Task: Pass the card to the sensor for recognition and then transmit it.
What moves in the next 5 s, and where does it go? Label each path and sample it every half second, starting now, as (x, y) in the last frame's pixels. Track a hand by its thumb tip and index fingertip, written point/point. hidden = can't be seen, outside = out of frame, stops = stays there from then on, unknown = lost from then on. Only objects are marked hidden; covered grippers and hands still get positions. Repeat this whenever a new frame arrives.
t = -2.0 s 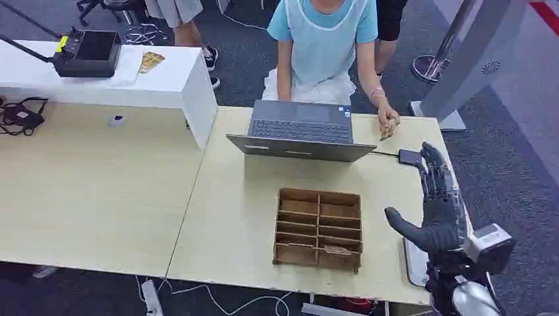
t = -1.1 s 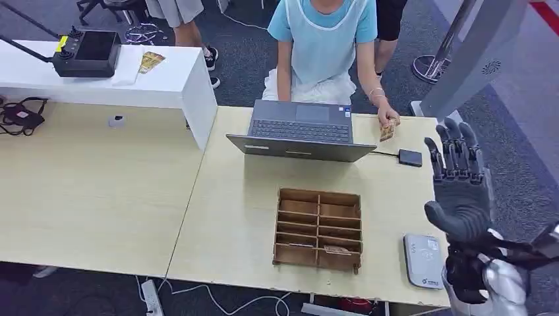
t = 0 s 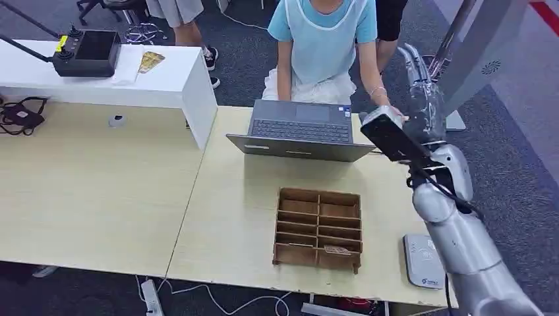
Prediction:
yellow printed card: hidden hidden (381, 84) (383, 80) (389, 68) (400, 69) (438, 129) (440, 180) (431, 224) (429, 238) (428, 243)
robot hand: (362, 116)/(400, 49) (353, 77)/(378, 22) (362, 82)/(381, 33) (372, 83)/(384, 56) (382, 73)/(390, 60) (404, 68)/(412, 59) (447, 129)/(452, 124) (448, 179)/(451, 172) (438, 223)/(440, 213) (435, 235)/(436, 225) (433, 240)/(433, 230)
human hand on the right: (388, 123)/(397, 125) (371, 75)/(376, 81) (371, 79)/(378, 84) (372, 80)/(378, 84) (381, 103)/(387, 107) (388, 123)/(393, 125) (389, 126)/(394, 128) stops

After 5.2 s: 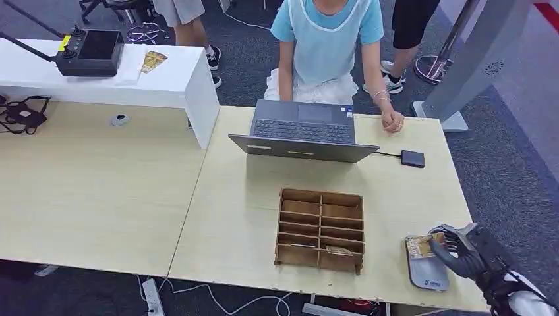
yellow printed card: (427, 245) (428, 244) (430, 244) (461, 213) (420, 123) (367, 81) (354, 85) (354, 89) hidden hidden (388, 127)
robot hand: (432, 242)/(432, 232) (432, 241)/(432, 231) (434, 240)/(435, 231) (467, 210)/(468, 200) (426, 123)/(427, 112) (368, 87)/(372, 75) (353, 88)/(357, 78) (353, 93)/(355, 80) (362, 89)/(383, 44) (388, 118)/(422, 74) (400, 160)/(440, 121)
human hand on the right: (385, 126)/(390, 129) (385, 127)/(390, 130) (385, 127)/(390, 130) (384, 127)/(390, 130) (384, 127)/(389, 131) (365, 87)/(371, 92) (356, 84)/(362, 89) (355, 87)/(361, 92) (365, 92)/(371, 97) (376, 111)/(382, 115) (381, 124)/(387, 127)

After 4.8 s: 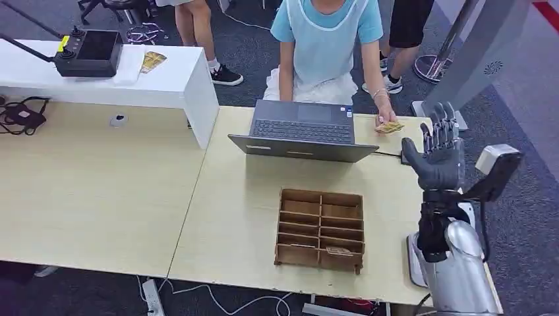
yellow printed card: (390, 127) (385, 126) (381, 125) (376, 124) stops
robot hand: (406, 141)/(447, 104) (392, 187)/(429, 146) (377, 232)/(411, 188) (362, 278)/(392, 230) (362, 277)/(373, 231) (365, 269)/(375, 223) (352, 287)/(353, 242) (348, 283)/(349, 239) (343, 278)/(345, 236) (339, 273)/(341, 233) (341, 267)/(343, 235)
human hand on the right: (382, 125)/(389, 127) (379, 124)/(385, 127) (376, 123)/(382, 126) (373, 122)/(379, 126) stops

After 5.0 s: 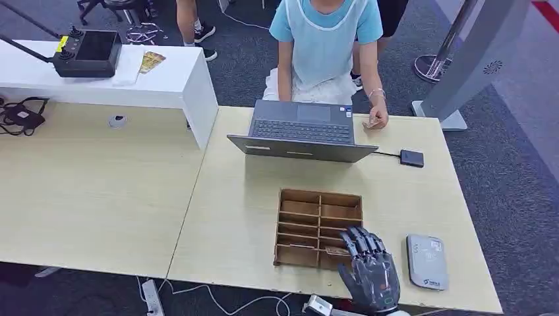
yellow printed card: (372, 123) (372, 124) (372, 124) (372, 124) (372, 124) (371, 123) hidden hidden (374, 122) (332, 119) (317, 114)
yellow printed card: (338, 251) (338, 251) (340, 250) (335, 245) (329, 241) (321, 192) (309, 88) (277, 52) (293, 88) (298, 92) (301, 94)
robot hand: (341, 267)/(343, 235) (344, 261)/(344, 250) (344, 258)/(344, 248) (339, 253)/(339, 243) (334, 249)/(335, 238) (335, 196)/(338, 187) (320, 91)/(324, 81) (281, 52)/(285, 44) (296, 90)/(302, 80) (298, 94)/(305, 84) (299, 97)/(308, 79)
human hand on the right: (370, 121)/(376, 126) (370, 122)/(376, 127) (370, 122)/(376, 127) (370, 122)/(376, 127) (370, 122)/(376, 127) (369, 122)/(375, 126) (369, 121)/(375, 126) outside (370, 119)/(376, 123) (322, 113)/(321, 119) (305, 107)/(301, 114)

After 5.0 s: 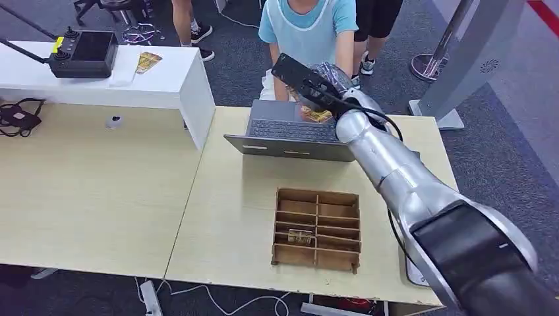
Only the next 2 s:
yellow printed card: (317, 114) (319, 109) (371, 110) (383, 117) (394, 125)
yellow printed card: (301, 94) (316, 106) (370, 108) (382, 117) (393, 125)
robot hand: (299, 97)/(308, 79) (295, 74)/(325, 19) (341, 154)/(377, 92) (346, 218)/(366, 147) (351, 282)/(355, 202)
human hand on the right: (305, 107)/(301, 114) (307, 104)/(303, 110) (363, 107)/(371, 115) (372, 117)/(379, 121) (381, 126)/(387, 127)

